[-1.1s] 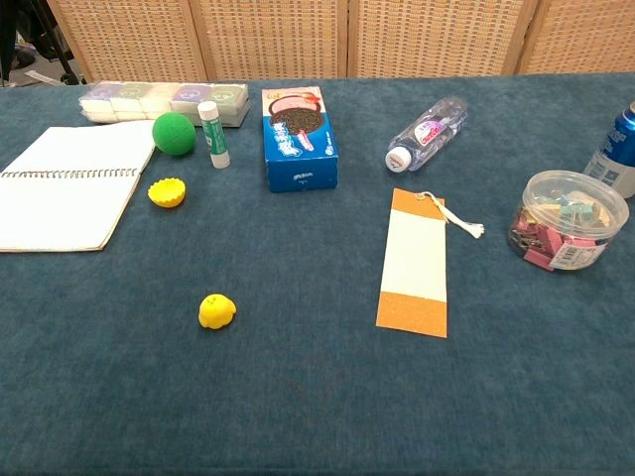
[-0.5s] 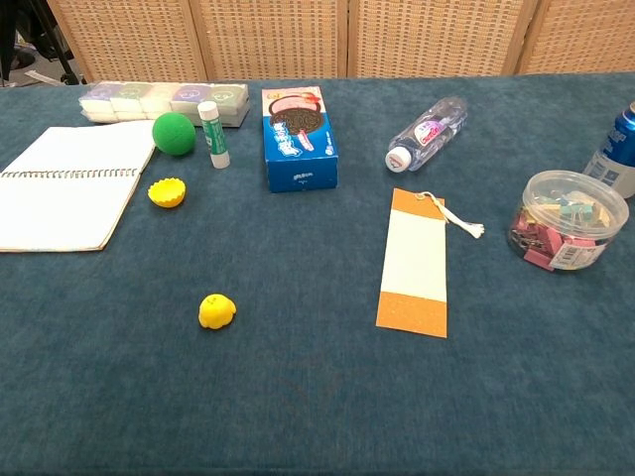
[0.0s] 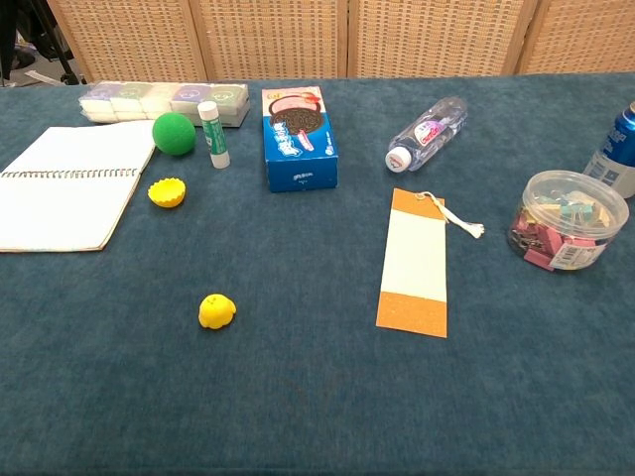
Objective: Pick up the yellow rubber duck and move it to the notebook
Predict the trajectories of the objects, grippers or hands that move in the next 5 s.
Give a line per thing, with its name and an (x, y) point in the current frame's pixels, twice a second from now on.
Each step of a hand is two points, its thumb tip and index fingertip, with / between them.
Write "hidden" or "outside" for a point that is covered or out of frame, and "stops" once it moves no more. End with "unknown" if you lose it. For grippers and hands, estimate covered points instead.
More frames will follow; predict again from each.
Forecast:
yellow rubber duck: (216, 311) (216, 311) (216, 311) (216, 311) (216, 311) (216, 311) (216, 311) (218, 311) (219, 309) (213, 299) (191, 257)
robot hand: outside (13, 209)/(75, 85) (70, 219)/(126, 124) (166, 235)/(211, 189) (201, 278)/(238, 242) (198, 300)/(233, 267) (196, 314)/(232, 283) (201, 317)/(231, 289) (207, 321)/(233, 295) (197, 307)/(221, 283) (177, 264)/(199, 241)

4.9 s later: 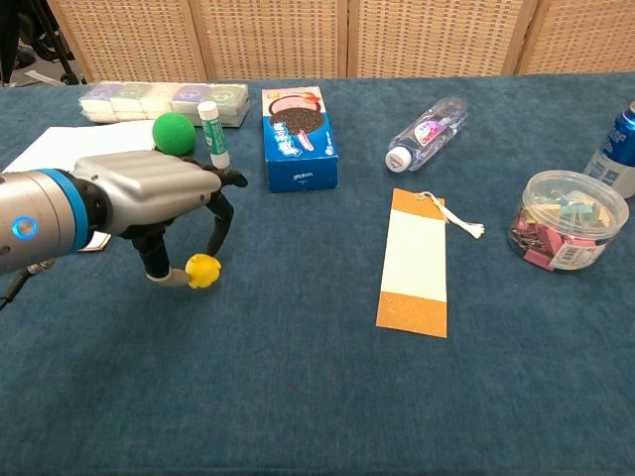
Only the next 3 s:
yellow rubber duck: (202, 271) (147, 200) (117, 167) (134, 169) (149, 173) (161, 178) (165, 184)
robot hand: (188, 278)/(210, 255) (134, 207)/(153, 183) (105, 173)/(121, 151) (123, 176)/(137, 154) (139, 180)/(150, 159) (151, 185)/(163, 163) (152, 193)/(161, 166)

